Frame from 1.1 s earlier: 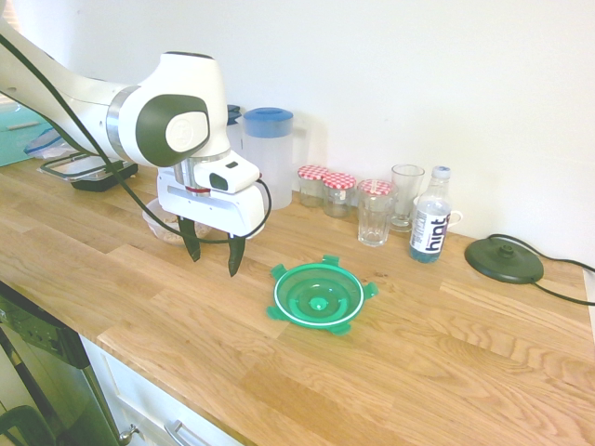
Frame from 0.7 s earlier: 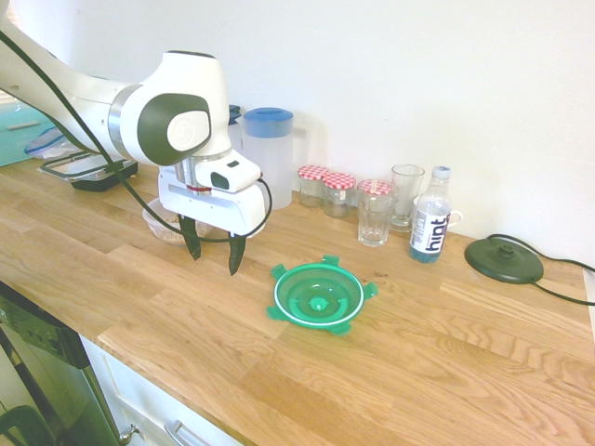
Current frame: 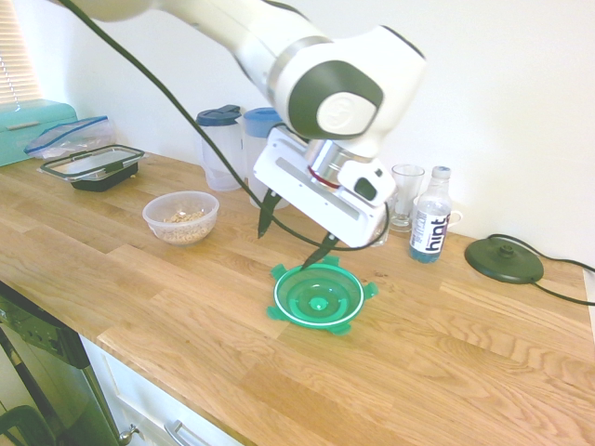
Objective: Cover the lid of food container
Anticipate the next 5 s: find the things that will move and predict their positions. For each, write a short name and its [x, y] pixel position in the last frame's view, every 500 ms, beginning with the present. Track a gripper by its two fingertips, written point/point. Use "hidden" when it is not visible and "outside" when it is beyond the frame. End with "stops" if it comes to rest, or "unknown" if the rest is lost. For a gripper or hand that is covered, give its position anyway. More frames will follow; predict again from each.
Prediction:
green round lid: [319, 296] [319, 296] [319, 296] [318, 296] [317, 295] [316, 295] [314, 293] [322, 279] [341, 241] [342, 208] [315, 190]
gripper: [312, 270]/[274, 240] [365, 307]/[328, 270] [363, 327]/[332, 290] [348, 316]/[322, 279] [344, 316]/[319, 278] [343, 317]/[326, 292] [338, 314]/[333, 306] [343, 294]/[342, 293] [379, 234]/[377, 233] [374, 187]/[372, 187] [326, 154]/[324, 155]

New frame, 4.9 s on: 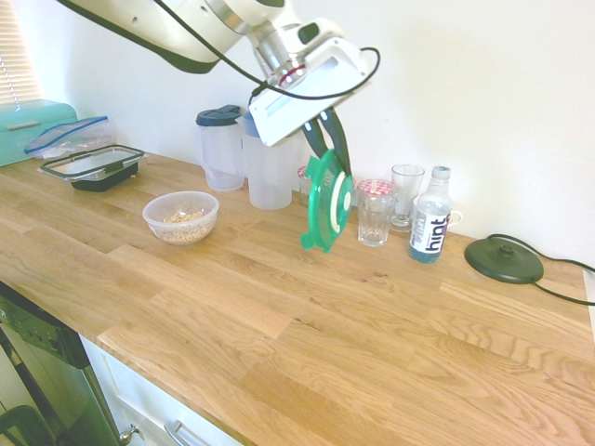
green round lid: [329, 201] [276, 160] [230, 153] [199, 168] [185, 169] [180, 177] [178, 182] [177, 187] [174, 190] [171, 197] [171, 202]
gripper: [345, 168]/[343, 169] [278, 115]/[277, 116] [213, 116]/[213, 118] [191, 142]/[191, 144] [169, 143]/[169, 144] [171, 153]/[171, 155] [166, 157]/[166, 159] [164, 163]/[165, 164] [162, 168]/[162, 170] [152, 170]/[152, 182] [135, 159]/[129, 181]

